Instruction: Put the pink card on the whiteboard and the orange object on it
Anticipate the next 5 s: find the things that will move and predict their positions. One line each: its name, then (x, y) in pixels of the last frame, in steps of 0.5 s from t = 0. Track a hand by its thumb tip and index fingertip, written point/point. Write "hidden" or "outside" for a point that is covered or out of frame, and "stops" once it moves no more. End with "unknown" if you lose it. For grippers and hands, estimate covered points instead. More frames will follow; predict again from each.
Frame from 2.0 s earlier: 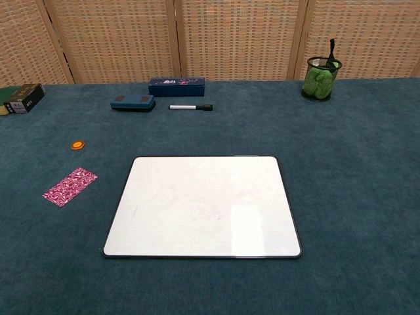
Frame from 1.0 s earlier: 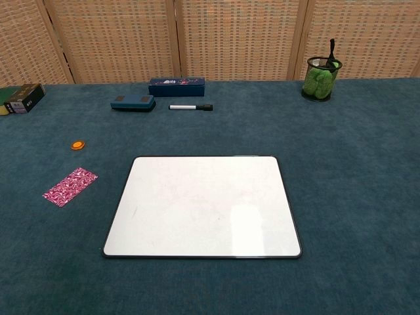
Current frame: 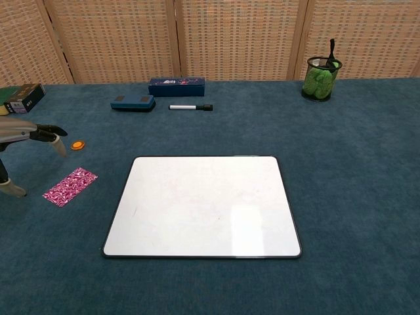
pink patterned card: (70, 187) (70, 187) (70, 187) (70, 187) (70, 187) (70, 187) (70, 187) (71, 187) (71, 186) (69, 185) (69, 171)
silver robot hand: (26, 194)/(66, 156) (42, 197)/(80, 159) (47, 199)/(84, 162) (52, 200)/(88, 163) (55, 203)/(93, 163) (55, 204)/(93, 164) (55, 205)/(93, 165) (56, 205)/(91, 166) (56, 205)/(87, 168) (53, 203)/(83, 167) (56, 193)/(82, 152)

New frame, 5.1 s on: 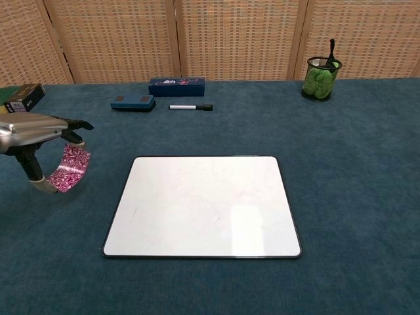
pink patterned card: (70, 168) (98, 159) (143, 173) (156, 193) stops
round orange magnet: hidden (78, 145) hidden hidden (78, 145) (78, 145) (78, 145) (78, 145) (78, 145) (84, 141) (111, 146)
silver robot hand: (57, 190)/(81, 148) (85, 183)/(110, 138) (130, 198)/(156, 152) (138, 189)/(176, 130) (96, 151)/(125, 102) (64, 138)/(77, 119) (71, 149)/(80, 136) (76, 151)/(84, 138) (76, 151)/(83, 140) (81, 146)/(87, 136) (108, 152)/(115, 141)

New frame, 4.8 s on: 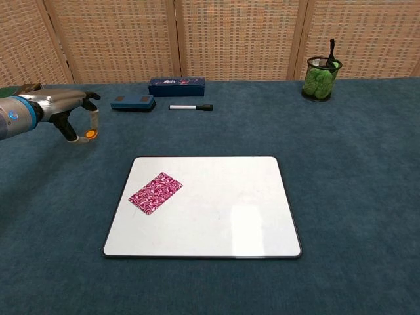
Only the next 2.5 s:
round orange magnet: (91, 134) (140, 163) (157, 183) (155, 187) stops
silver robot hand: (89, 140)/(94, 129) (138, 171)/(145, 158) (153, 191)/(162, 177) (149, 189)/(176, 148) (91, 167)/(125, 102) (9, 135)/(35, 58)

